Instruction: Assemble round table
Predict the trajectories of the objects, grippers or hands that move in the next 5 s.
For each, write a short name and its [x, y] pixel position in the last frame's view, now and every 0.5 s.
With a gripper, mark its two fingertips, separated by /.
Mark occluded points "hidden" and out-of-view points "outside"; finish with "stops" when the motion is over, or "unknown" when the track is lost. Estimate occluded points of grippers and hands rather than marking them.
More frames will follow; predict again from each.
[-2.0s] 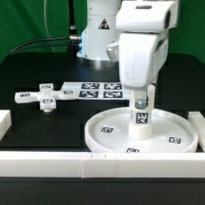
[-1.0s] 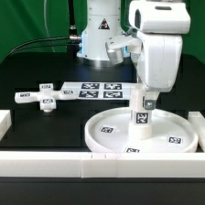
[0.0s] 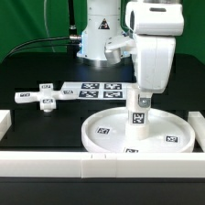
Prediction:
gripper: [144, 105]/[142, 96] [137, 104]/[146, 97] [136, 103]/[153, 98] [132, 101]/[155, 99] [130, 100]/[154, 101] [129, 99]/[151, 103] [132, 99]/[148, 104] [133, 97]/[150, 106] [134, 94]/[162, 101] [134, 96]/[162, 102] [135, 89]/[166, 93]

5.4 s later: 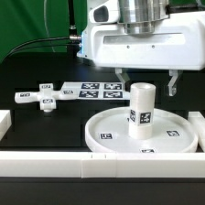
gripper: [133, 91]/[167, 94] [126, 94]/[164, 91] [123, 100]/[153, 93] [85, 95]/[108, 87] [76, 96]/[100, 88] [50, 92]/[76, 85] [44, 92]/[69, 85] [32, 92]/[56, 84] [28, 92]/[51, 84] [31, 96]/[53, 87] [35, 99]/[56, 90]

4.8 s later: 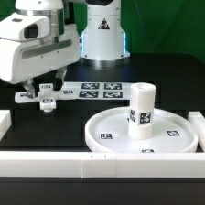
white cross-shaped table base: [46, 96] [46, 97] [45, 97] [45, 97] [45, 97] [45, 97] [47, 93] [50, 84] [99, 55] [105, 58] [127, 54]
gripper: [34, 96]/[55, 87] [34, 101]/[55, 91] [36, 98]/[57, 88] [33, 99]/[53, 89] [34, 101]/[54, 91] [34, 105]/[54, 94] [38, 103]/[52, 96] [44, 88]/[60, 81] [88, 60]/[110, 55] [89, 64]/[111, 59] [113, 59]/[135, 53]

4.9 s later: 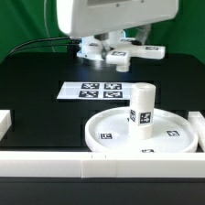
white cross-shaped table base: [124, 53] [139, 56] [142, 60] [143, 65] [143, 70] [143, 75] [143, 78] [143, 78] [142, 79] [144, 79] [144, 79]
gripper: [115, 58]/[137, 52] [128, 63]/[148, 56] [133, 67]/[151, 60] [134, 72]/[151, 65] [134, 76]/[151, 68] [134, 85]/[151, 77] [133, 86]/[150, 77] [133, 86]/[150, 77] [130, 85]/[153, 79] [131, 83]/[158, 82] [132, 82]/[157, 84]

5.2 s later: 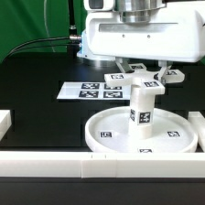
gripper: [132, 82]/[157, 85] [135, 82]/[152, 87] [141, 81]/[147, 88] [145, 81]/[140, 88] [148, 77]/[143, 87] [152, 67]/[148, 75] [146, 67]/[168, 72] [140, 70]/[172, 70] [136, 73]/[177, 70] [132, 76]/[172, 69] [135, 75]/[167, 67]

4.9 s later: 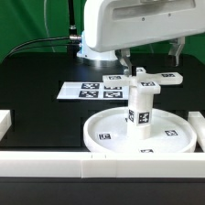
gripper: [135, 75]/[167, 67] [135, 76]/[161, 68] [131, 78]/[155, 70] [129, 84]/[153, 75] [127, 88]/[151, 78] [131, 86]/[148, 80] [129, 85]/[151, 81] [129, 84]/[156, 83] [130, 83]/[155, 84] [133, 82]/[152, 85] [138, 82]/[147, 86]

